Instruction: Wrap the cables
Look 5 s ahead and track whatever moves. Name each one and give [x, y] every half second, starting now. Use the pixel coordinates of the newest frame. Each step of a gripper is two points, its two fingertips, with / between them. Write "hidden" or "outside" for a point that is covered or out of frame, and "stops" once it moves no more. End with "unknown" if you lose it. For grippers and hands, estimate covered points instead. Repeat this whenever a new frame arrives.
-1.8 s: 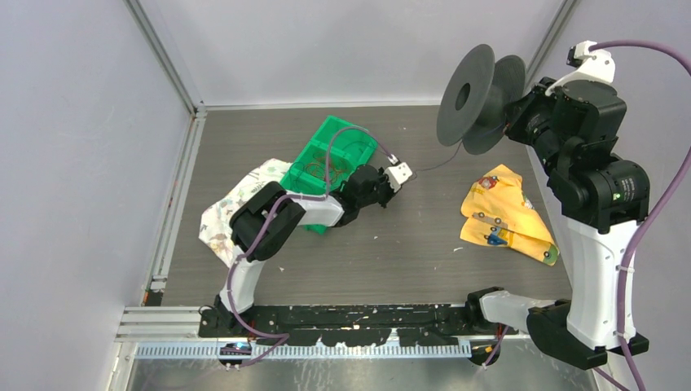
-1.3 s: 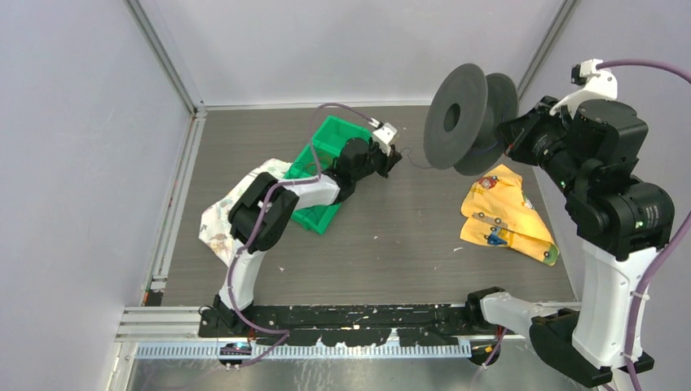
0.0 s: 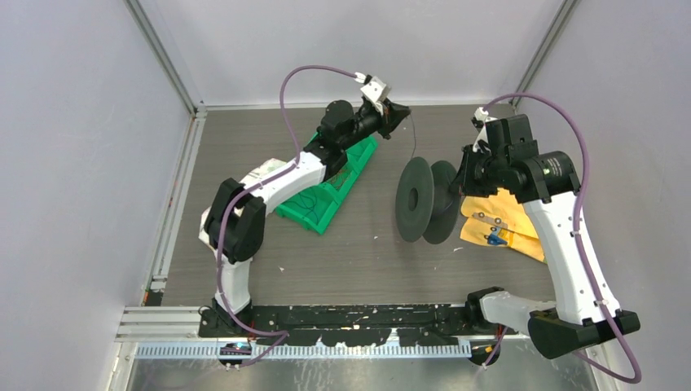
dark grey spool: [428, 200] [421, 201] [421, 188] [423, 181] [428, 184] [438, 198] [442, 204] [446, 165] [452, 173] [460, 187] [458, 191]
thin purple cable: [417, 154] [418, 150] [426, 156] [428, 170] [431, 169] [442, 173] [425, 179] [437, 173] [423, 183] [426, 189] [426, 189]
robot's left gripper: [410, 110]/[411, 110] [424, 105]/[424, 106] [445, 118]/[445, 119] [448, 155]/[449, 156] [429, 153]/[429, 154] [399, 164]/[416, 181] [387, 141]/[403, 144] [395, 169]/[408, 167] [405, 165]/[420, 164] [413, 164]/[428, 162] [396, 185]/[413, 178]
robot's right gripper: [453, 189]/[453, 189] [445, 189]/[445, 189] [444, 180]/[444, 180] [445, 171]/[445, 171] [452, 177]/[452, 177] [460, 189]/[460, 189] [466, 194]/[466, 194] [475, 157]/[475, 157] [479, 165]/[479, 165] [490, 181]/[490, 181] [486, 184]/[486, 184]

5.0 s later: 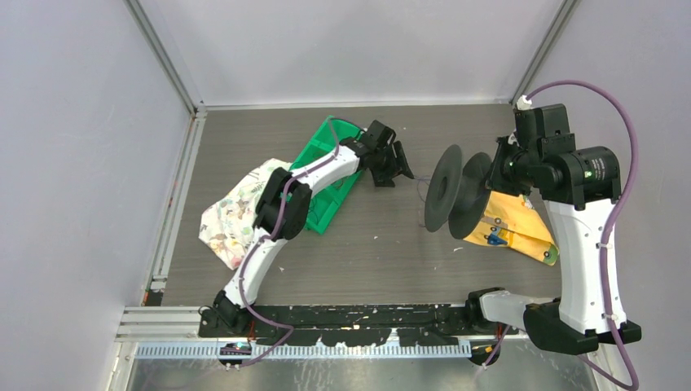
dark grey spool: [458, 191] [456, 189] [455, 189] [441, 202] [424, 216] [421, 219] [414, 208] [405, 192] [401, 180] [401, 177] [411, 164]
thin purple cable: [426, 189] [425, 188] [426, 189] [422, 164] [434, 127] [418, 111] [414, 102] [423, 106] [442, 114] [442, 113] [443, 122]
robot's left gripper: [396, 185]/[413, 177] [403, 182]/[419, 171] [415, 182]/[418, 180] [408, 152]/[409, 151] [415, 91]/[415, 91] [404, 54]/[404, 54] [408, 49]/[408, 49] [432, 75]/[432, 74] [443, 85]/[443, 85] [444, 80]/[444, 80] [438, 110]/[438, 109]
robot's right gripper: [486, 183]/[486, 184] [484, 182]/[484, 182] [483, 182]/[483, 182] [472, 194]/[472, 194] [447, 204]/[447, 204] [441, 209]/[441, 209] [435, 198]/[436, 198] [424, 182]/[424, 182] [425, 174]/[425, 174] [427, 176]/[427, 176] [432, 164]/[432, 164]

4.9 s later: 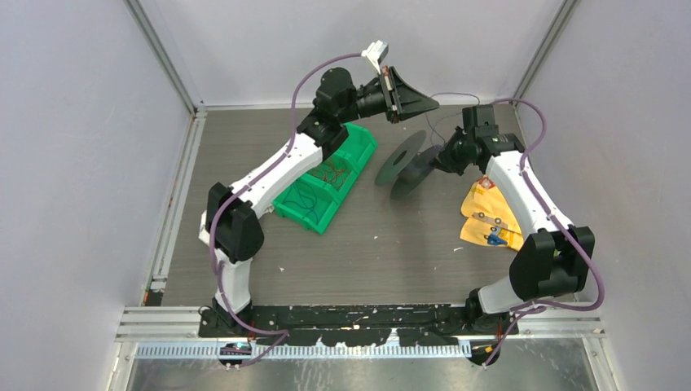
dark grey spool: [409, 164] [422, 161] [441, 160] [440, 155] [442, 146] [444, 139] [442, 138] [440, 138] [439, 138] [438, 139] [431, 144]
thin purple cable: [443, 120] [445, 140] [424, 178] [416, 188] [399, 197] [409, 197] [408, 207] [408, 205] [408, 203] [406, 200] [394, 180]
robot's left gripper: [438, 104]/[438, 104] [429, 137]/[429, 136] [417, 168]/[417, 167] [399, 200]/[399, 200] [375, 196]/[393, 195] [347, 215]/[370, 221] [363, 201]/[386, 208] [366, 210]/[387, 212] [363, 219]/[376, 221] [374, 216]/[375, 216] [362, 179]/[363, 179]
robot's right gripper: [432, 165]/[432, 165] [447, 162]/[447, 162] [463, 162]/[463, 162] [466, 157]/[466, 158] [467, 149]/[467, 149] [470, 142]/[470, 142] [468, 141]/[468, 141] [467, 141]/[467, 141] [466, 141]/[466, 142] [465, 142]/[465, 142] [459, 146]/[459, 146]

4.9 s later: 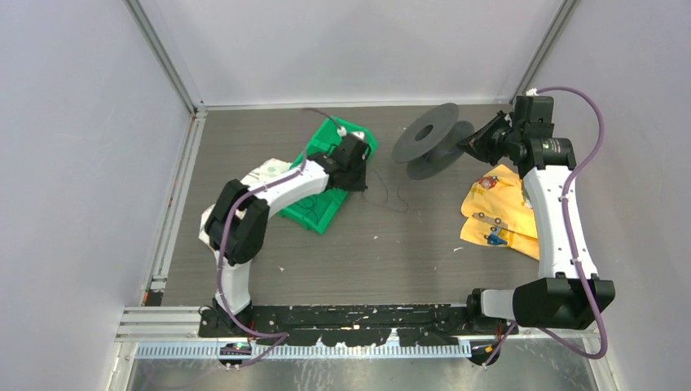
dark grey spool: [433, 142] [418, 163] [407, 189] [402, 206] [399, 199] [397, 188] [402, 179] [410, 174] [412, 172] stops
thin purple cable: [395, 186] [383, 140] [385, 120] [396, 111] [422, 119] [425, 155] [419, 180] [419, 192] [416, 202] [411, 194] [410, 187]
robot's left gripper: [363, 188]/[364, 188] [359, 140]/[359, 140] [373, 92]/[373, 91] [388, 81]/[389, 80] [419, 103]/[420, 103] [424, 156]/[425, 156] [411, 189]/[412, 189] [404, 205]/[404, 205] [396, 218]/[396, 218] [392, 219]/[395, 220] [391, 213]/[395, 214]
robot's right gripper: [460, 145]/[461, 145] [448, 155]/[448, 156] [427, 188]/[427, 188] [424, 195]/[425, 195] [421, 188]/[421, 188] [420, 179]/[420, 179] [425, 172]/[425, 172] [431, 169]/[431, 169] [435, 166]/[435, 167] stops

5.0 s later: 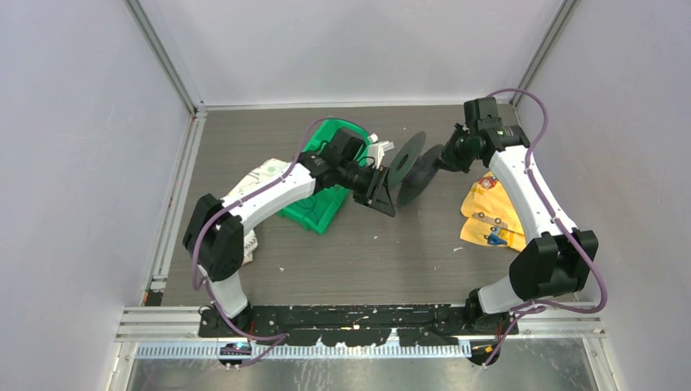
dark grey spool: [413, 168] [415, 164] [417, 156] [416, 153] [416, 153] [416, 153] [416, 153] [417, 154] [416, 159] [411, 171] [402, 183]
thin purple cable: [410, 187] [407, 188] [405, 187] [404, 185] [403, 183] [402, 182] [402, 181] [403, 180] [402, 174] [402, 163] [409, 155]
robot's left gripper: [391, 213]/[395, 214] [387, 205]/[390, 205] [375, 203]/[385, 202] [386, 208]/[396, 208] [387, 202]/[399, 202] [386, 198]/[397, 198] [388, 194]/[398, 193] [396, 186]/[398, 186] [382, 184]/[383, 183] [374, 148]/[375, 148] [388, 134]/[388, 135]
robot's right gripper: [437, 165]/[437, 165] [440, 162]/[440, 163] [443, 154]/[443, 154] [442, 152]/[442, 152] [442, 152]/[442, 152] [442, 152]/[442, 152] [443, 151]/[443, 151] [444, 152]/[444, 152] [443, 158]/[444, 158] [443, 163]/[443, 163] [432, 174]/[432, 174]

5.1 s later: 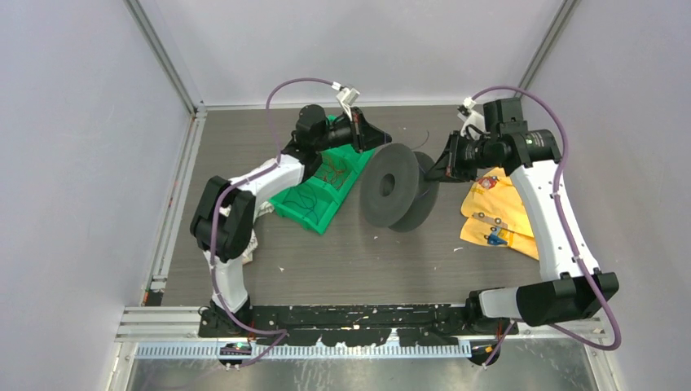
dark grey spool: [399, 187] [399, 200] [402, 209] [402, 210] [399, 199] [394, 180] [394, 180] [394, 180] [394, 195] [385, 207] [377, 187]
thin purple cable: [411, 152] [412, 187] [415, 209] [414, 212] [408, 208] [395, 205] [396, 204] [396, 201] [385, 162] [377, 159] [393, 158]
robot's left gripper: [392, 138]/[392, 138] [398, 145]/[402, 152] [393, 147]/[397, 152] [357, 172]/[365, 175] [349, 208]/[358, 209] [362, 207]/[369, 210] [368, 209]/[374, 211] [371, 210]/[371, 210] [359, 134]/[359, 134] [360, 114]/[360, 114] [393, 138]/[393, 138]
robot's right gripper: [428, 178]/[428, 178] [425, 187]/[425, 187] [428, 197]/[428, 197] [430, 201]/[430, 201] [427, 185]/[427, 185] [425, 172]/[426, 172] [425, 172]/[425, 172] [425, 171]/[425, 171] [423, 182]/[423, 182] [409, 191]/[409, 191] [397, 171]/[397, 171]

